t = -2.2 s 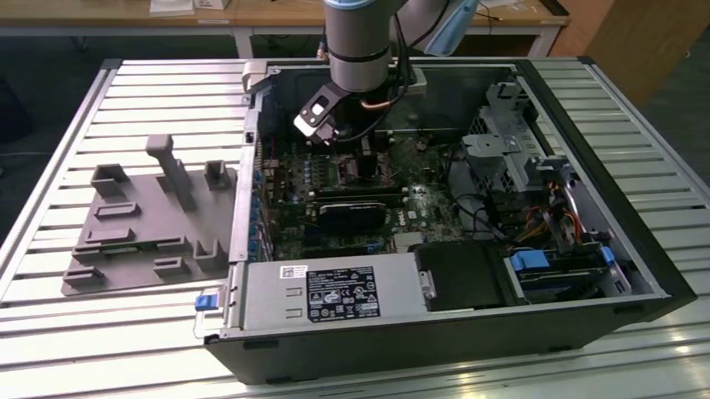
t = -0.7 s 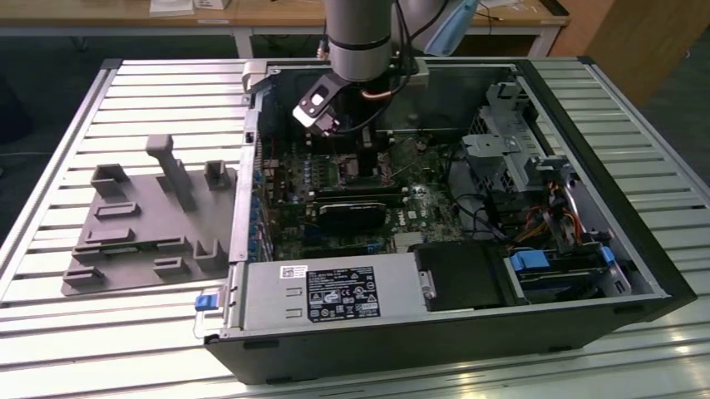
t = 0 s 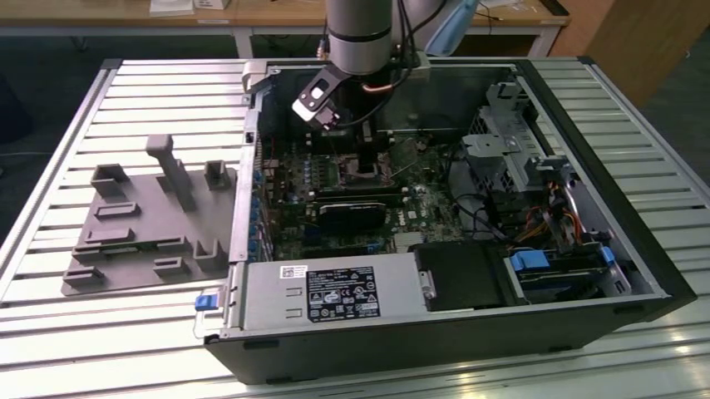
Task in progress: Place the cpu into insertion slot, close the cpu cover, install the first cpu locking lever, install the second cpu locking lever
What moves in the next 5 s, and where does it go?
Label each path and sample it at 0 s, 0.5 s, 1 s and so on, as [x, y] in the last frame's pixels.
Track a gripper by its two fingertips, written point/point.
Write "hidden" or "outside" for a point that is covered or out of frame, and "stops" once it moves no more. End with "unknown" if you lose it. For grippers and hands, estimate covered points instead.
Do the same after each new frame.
gripper: [366, 176]/[362, 154] [367, 173]/[363, 150] [367, 170]/[363, 147] [367, 166]/[364, 144] [368, 165]/[364, 142] [368, 164]/[364, 142] [367, 161]/[364, 147] [366, 157]/[365, 152] stops

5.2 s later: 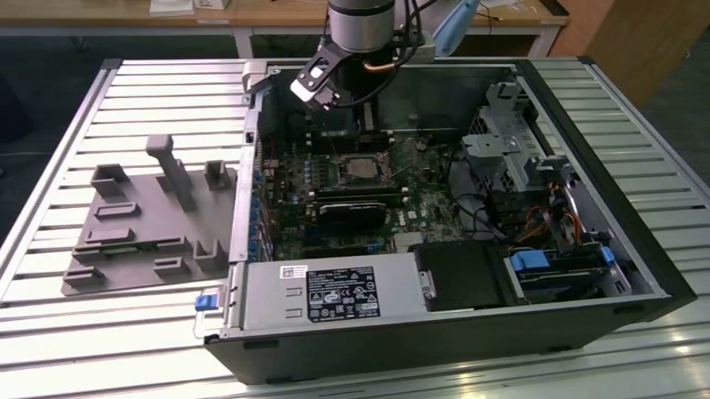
gripper: [366, 154]/[366, 154] [366, 154]/[366, 153] [366, 150]/[366, 150] [367, 146]/[367, 145] [367, 143]/[367, 143] [367, 143]/[367, 143] [372, 143]/[372, 143] [378, 143]/[378, 143] [386, 142]/[386, 142] [392, 142]/[392, 142] [398, 142]/[397, 142]

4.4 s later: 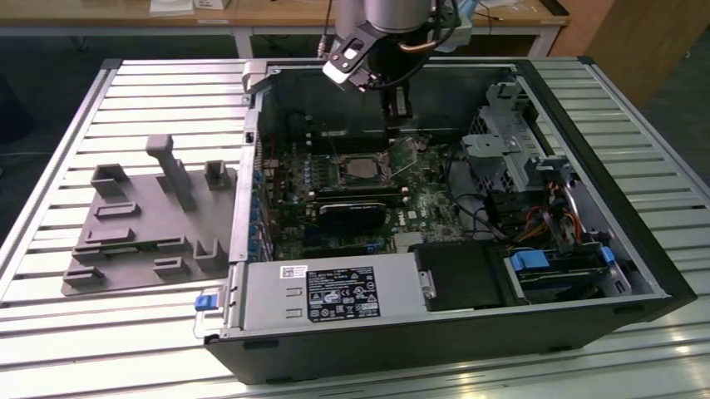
gripper: [391, 142]/[391, 142] [397, 142]/[397, 142] [401, 142]/[401, 142] [406, 142]/[406, 142] [411, 142]/[411, 142] [417, 142]/[417, 142] [425, 141]/[425, 141] [430, 142]/[430, 142] [430, 146]/[430, 146] [429, 149]/[429, 149] [428, 152]/[428, 152]

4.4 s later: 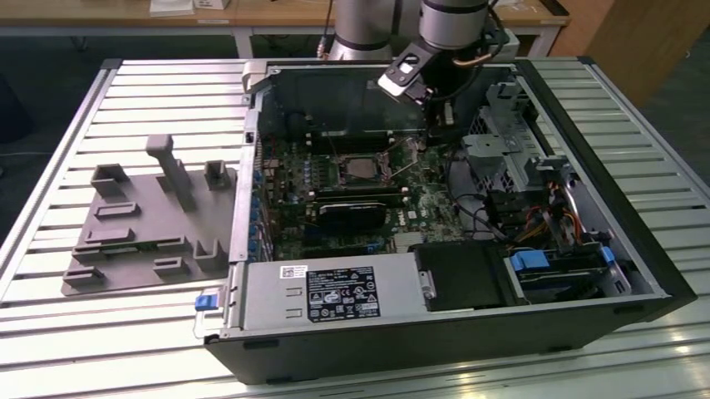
metal cpu cover: [403, 156] [402, 156] [402, 156] [402, 155] [402, 155] [400, 154] [399, 153] [397, 152] [389, 154] [382, 156] [374, 157]
gripper: [429, 149]/[429, 149] [429, 152]/[429, 152] [428, 153]/[428, 153] [428, 153]/[428, 153] [424, 153]/[423, 153] [417, 154]/[417, 154] [415, 154]/[415, 154] [413, 154]/[413, 154] [407, 154]/[407, 154] [399, 155]/[399, 155] [393, 155]/[393, 155]

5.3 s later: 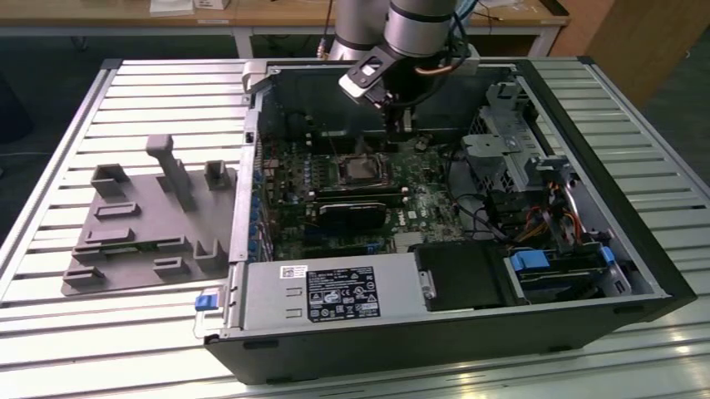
gripper: [389, 155]/[389, 155] [382, 156]/[382, 156] [378, 156]/[378, 156] [378, 156]/[378, 156] [373, 157]/[373, 157] [371, 159]/[371, 159] [368, 161]/[368, 161] stops

